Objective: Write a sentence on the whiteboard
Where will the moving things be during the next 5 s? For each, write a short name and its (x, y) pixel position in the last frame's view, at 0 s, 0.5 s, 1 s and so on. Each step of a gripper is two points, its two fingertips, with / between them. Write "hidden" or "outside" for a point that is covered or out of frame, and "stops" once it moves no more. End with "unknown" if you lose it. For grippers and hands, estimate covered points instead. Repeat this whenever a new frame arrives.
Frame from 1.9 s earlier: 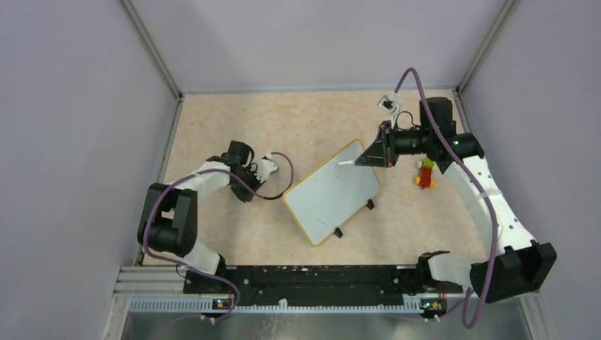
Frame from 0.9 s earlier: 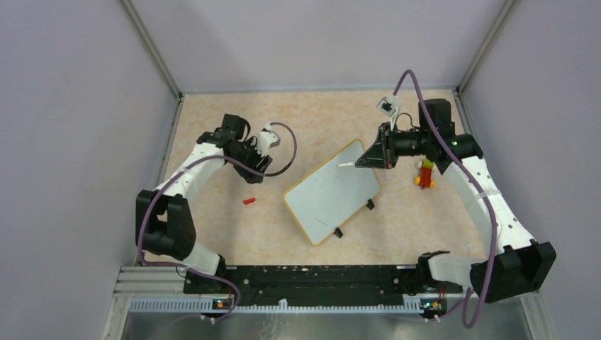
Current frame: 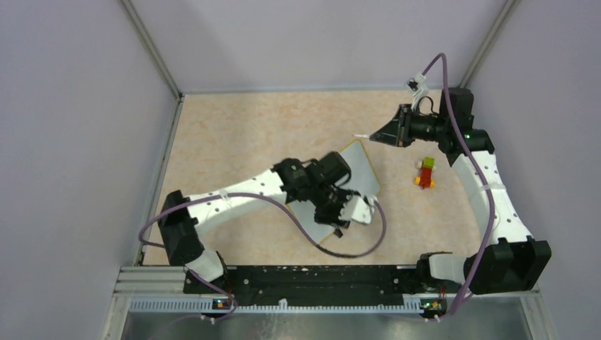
yellow-framed whiteboard: (332, 193) (332, 193) (329, 191) (316, 185) stops
white marker with red tip: (369, 137) (367, 140) (366, 142) (366, 142) (367, 135) (363, 137) (342, 157) (318, 178) (308, 183) (300, 182) (293, 176)
robot's left gripper: (344, 212)/(338, 226) (344, 235)/(338, 244) (340, 232)/(338, 234) (317, 225)/(315, 226) (335, 200)/(321, 225) (249, 121)/(261, 142) (269, 154)/(274, 162) (290, 168)/(291, 169) (303, 170)/(304, 172) (254, 137)/(264, 142) (245, 151)/(252, 154)
robot's right gripper: (371, 137)/(372, 136) (370, 139)/(371, 139) (369, 141)/(370, 141) (369, 141)/(370, 141) (370, 136)/(371, 135) (370, 131)/(370, 131) (339, 161)/(340, 160) (317, 177)/(318, 175) (305, 185)/(305, 183) (298, 182)/(299, 180) (292, 175)/(292, 173)

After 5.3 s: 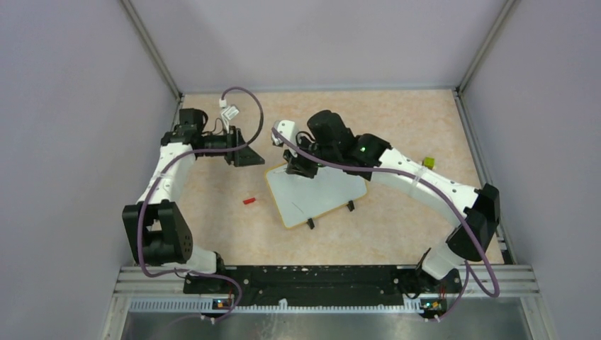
white marker with red tip: (289, 170) (286, 175) (285, 175) (284, 175) (283, 174) (282, 173) (282, 176) (284, 182) (285, 184) (289, 182) (289, 178)
robot's left gripper: (259, 157)/(264, 160) (278, 168)/(279, 169) stops
robot's right gripper: (287, 170)/(287, 168) (285, 174)/(285, 172) (283, 176)/(284, 174) (282, 175)/(283, 173) (282, 174)/(283, 173) (280, 171)/(281, 169) (280, 173)/(281, 172) (283, 184)/(284, 182) (286, 183)/(287, 181) (289, 182)/(290, 180) (290, 175)/(291, 173)

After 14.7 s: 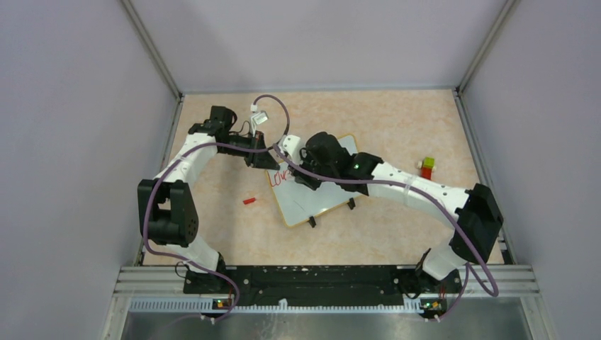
white marker with red tip: (297, 179) (302, 180) (308, 177) (312, 173) (316, 169) (318, 168) (318, 167) (317, 168) (316, 169) (319, 172) (320, 175)
robot's right gripper: (297, 178)/(298, 176) (303, 179)/(304, 177) (306, 176)/(307, 174) (311, 171)/(312, 170) (316, 167)/(317, 166) (319, 166)/(320, 165) (319, 165)/(320, 164) (316, 166)/(317, 165) (317, 168)/(318, 167) (319, 170)/(320, 169) (321, 174)/(322, 172)

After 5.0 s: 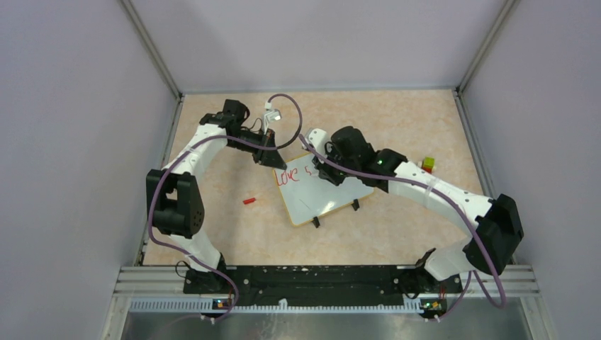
robot's right gripper: (321, 174)/(322, 173) (317, 175)/(318, 173) (323, 168)/(324, 166) (322, 167)/(323, 166) (321, 165)/(322, 164) (322, 168)/(323, 166) (324, 172)/(325, 170) (326, 168)/(327, 167) (326, 163)/(327, 162) (326, 169)/(327, 168) (328, 173)/(329, 171)

